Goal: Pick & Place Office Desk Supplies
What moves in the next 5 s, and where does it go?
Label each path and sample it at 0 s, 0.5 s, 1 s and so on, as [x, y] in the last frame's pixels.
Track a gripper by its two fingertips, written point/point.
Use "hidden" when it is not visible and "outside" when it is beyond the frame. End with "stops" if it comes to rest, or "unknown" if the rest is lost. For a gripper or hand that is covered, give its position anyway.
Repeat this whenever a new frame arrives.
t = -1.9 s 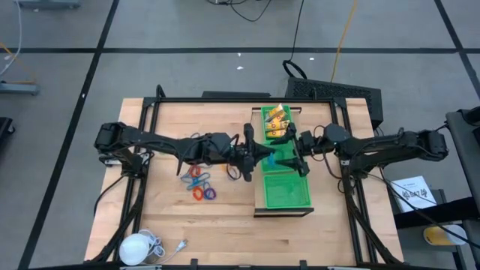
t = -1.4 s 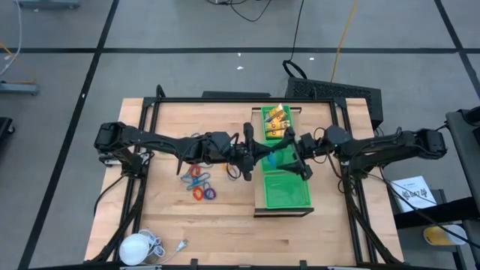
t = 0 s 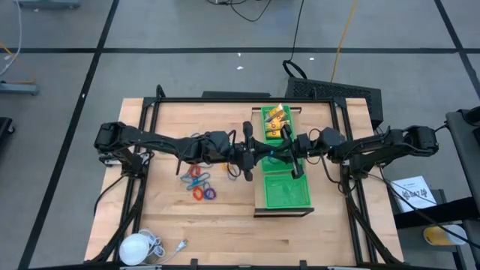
blue hair tie: [272, 158] [273, 157] [279, 154] [280, 154] [281, 154] [286, 156] [282, 163] [277, 167] stops
robot's left gripper: [275, 148]/[275, 151] [272, 141]/[273, 153] [264, 128]/[269, 143] [261, 126]/[267, 139] [246, 125]/[253, 137] [238, 124]/[243, 134] [237, 124]/[243, 133] [214, 122]/[221, 129] [173, 133]/[181, 136] [165, 146]/[173, 148] [168, 149]/[176, 150]
robot's right gripper: [267, 153]/[266, 153] [267, 153]/[267, 153] [276, 151]/[276, 151] [279, 156]/[278, 152] [282, 163]/[279, 149] [289, 166]/[285, 153] [290, 165]/[286, 152] stops

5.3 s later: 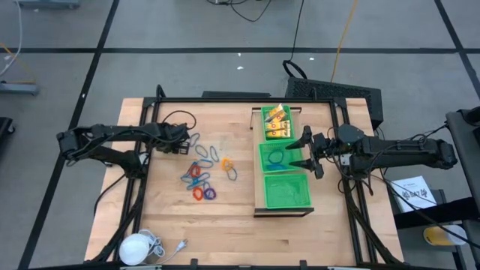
green hair tie: hidden hidden hidden [233, 136] [242, 143] [242, 143] [242, 144] [241, 143] [249, 148] [272, 172] [287, 196]
robot's left gripper: [168, 151]/[173, 152] [174, 148]/[174, 148] [211, 130]/[211, 130] [233, 142]/[233, 143] [241, 145]/[241, 145] [241, 146]/[241, 147] [241, 146]/[241, 147] [240, 140]/[241, 144] [237, 129]/[240, 141] stops
robot's right gripper: [289, 163]/[286, 149] [289, 163]/[286, 149] [284, 155]/[282, 141] [274, 155]/[272, 139] [250, 158]/[249, 140] [238, 150]/[240, 132] [238, 149]/[239, 138] [239, 144]/[239, 143] [243, 149]/[243, 147] [266, 177]/[266, 176] [285, 202]/[284, 201]

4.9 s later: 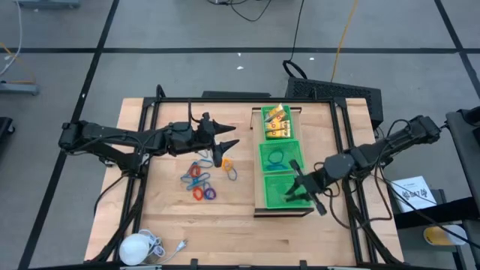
blue hair tie: hidden hidden hidden hidden [193, 140] [193, 140] hidden hidden [197, 123] [218, 127] [237, 139]
robot's left gripper: [235, 128]/[239, 140] [235, 128]/[239, 140] [215, 122]/[223, 132] [194, 139]/[203, 145] [176, 142]/[186, 144] [179, 141]/[189, 142] [180, 144]/[189, 145] [182, 144]/[183, 144] [199, 134]/[199, 134] [231, 134]/[231, 134] [239, 143]/[239, 143]
robot's right gripper: [284, 201]/[283, 199] [286, 202]/[281, 194] [299, 182]/[295, 171] [303, 163]/[302, 153] [299, 165]/[299, 155] [299, 165]/[299, 155] [299, 165]/[299, 155] [299, 165]/[299, 155] [299, 165]/[299, 155] [291, 165]/[291, 155] [273, 153]/[274, 143]

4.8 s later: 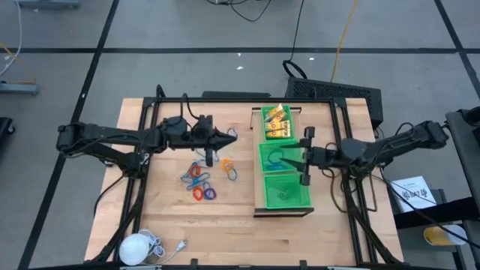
blue hair tie: [232, 134] [245, 146] [263, 157] [262, 159] [260, 160] [265, 157] [267, 155] [266, 155] [265, 154] [268, 152] [283, 149]
robot's left gripper: [236, 139]/[236, 139] [246, 149]/[246, 149] [265, 159]/[265, 159] [265, 156]/[265, 156] [266, 154]/[266, 154] [266, 153]/[266, 154] [266, 154]/[266, 154] [266, 154]/[266, 154] [266, 153]/[266, 154] [257, 139]/[257, 150] [224, 125]/[228, 138]
robot's right gripper: [279, 157]/[280, 148] [266, 151]/[268, 142] [262, 153]/[263, 144] [261, 159]/[263, 145] [262, 164]/[262, 149] [264, 173]/[261, 157] [260, 164]/[258, 150] [257, 160]/[256, 152] [256, 156]/[256, 156] [260, 155]/[260, 155] [277, 151]/[277, 151]

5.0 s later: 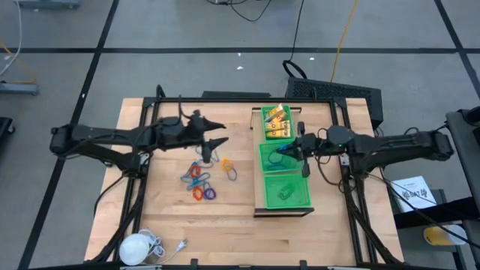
blue hair tie: [283, 149] [283, 153] [283, 157] [283, 161] [283, 161] [283, 161] [283, 161] [283, 161] [283, 161] hidden hidden
blue hair tie: [201, 151] [201, 151] [201, 151] [201, 151] [201, 151] [201, 151] [202, 150] [206, 147] [219, 140] [235, 143] [250, 147]
robot's left gripper: [224, 125]/[228, 138] [213, 127]/[217, 136] [213, 129]/[217, 138] [197, 135]/[205, 138] [194, 140]/[203, 142] [193, 140]/[201, 142] [194, 142]/[196, 143] [200, 137]/[200, 137] [223, 129]/[223, 129] [234, 143]/[234, 143] [249, 153]/[249, 153]
robot's right gripper: [277, 151]/[277, 151] [280, 154]/[280, 152] [281, 157]/[280, 147] [281, 155]/[280, 145] [281, 155]/[280, 145] [281, 155]/[280, 146] [281, 155]/[280, 146] [281, 155]/[280, 146] [281, 154]/[280, 145] [272, 152]/[272, 143] [260, 154]/[260, 140]

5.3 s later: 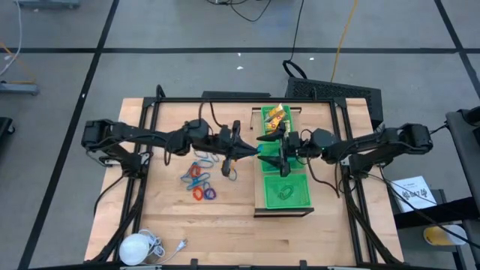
blue hair tie: [259, 149] [258, 151] [259, 150] [259, 150] [263, 151] [281, 151] [287, 154] [287, 155] [285, 157] stops
robot's left gripper: [258, 152]/[258, 153] [261, 149]/[261, 149] [261, 149]/[261, 149] [261, 148]/[261, 150] [257, 138]/[257, 151] [240, 135]/[241, 148] [218, 124]/[221, 134] [208, 127]/[210, 136] [209, 128]/[211, 136] [208, 137]/[211, 145] [195, 142]/[202, 146]
robot's right gripper: [258, 156]/[257, 139] [256, 160]/[253, 144] [255, 154]/[254, 147] [255, 151]/[255, 150] [258, 150]/[258, 150] [277, 150]/[277, 150] [284, 153]/[284, 153] [284, 155]/[283, 152] stops

